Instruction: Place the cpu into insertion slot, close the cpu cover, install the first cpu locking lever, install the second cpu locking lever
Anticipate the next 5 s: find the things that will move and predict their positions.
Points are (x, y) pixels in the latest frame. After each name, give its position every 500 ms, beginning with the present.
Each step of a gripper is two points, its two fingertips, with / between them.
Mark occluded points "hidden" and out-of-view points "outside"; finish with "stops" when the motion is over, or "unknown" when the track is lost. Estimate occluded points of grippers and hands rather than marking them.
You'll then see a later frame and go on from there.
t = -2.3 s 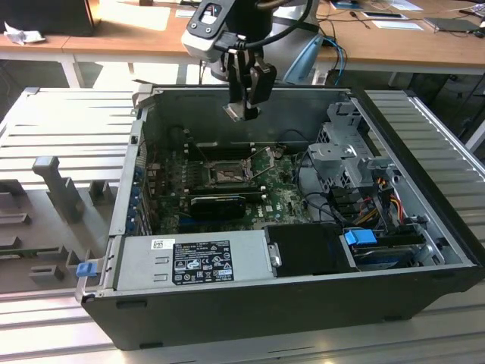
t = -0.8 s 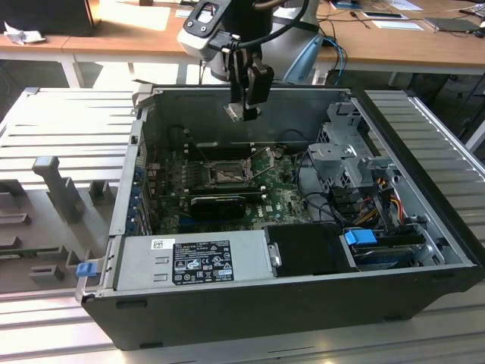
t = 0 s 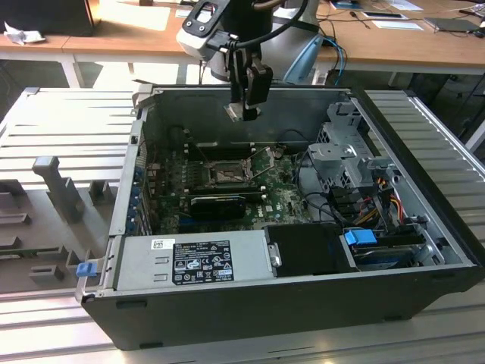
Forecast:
silver cpu chip: (242, 110) (242, 111) (242, 113) (242, 114) (242, 115) (242, 117) (240, 119) (239, 121) stops
gripper: (248, 120)/(239, 105) (248, 121)/(239, 105) (247, 123)/(241, 107) (246, 124)/(241, 108) (246, 127)/(241, 111) (244, 128)/(239, 112) (243, 130)/(238, 114) (241, 132)/(237, 116) stops

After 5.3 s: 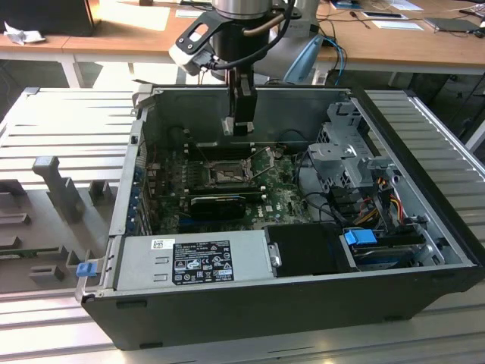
silver cpu chip: (238, 126) (237, 128) (236, 130) (236, 131) (235, 133) (235, 134) (235, 136) (235, 137) stops
gripper: (240, 136)/(236, 119) (239, 138)/(235, 122) (238, 140)/(235, 124) (238, 142)/(235, 125) (237, 144)/(234, 128) (237, 145)/(234, 129) (237, 146)/(234, 130) (236, 147)/(234, 131) (236, 149)/(233, 133) stops

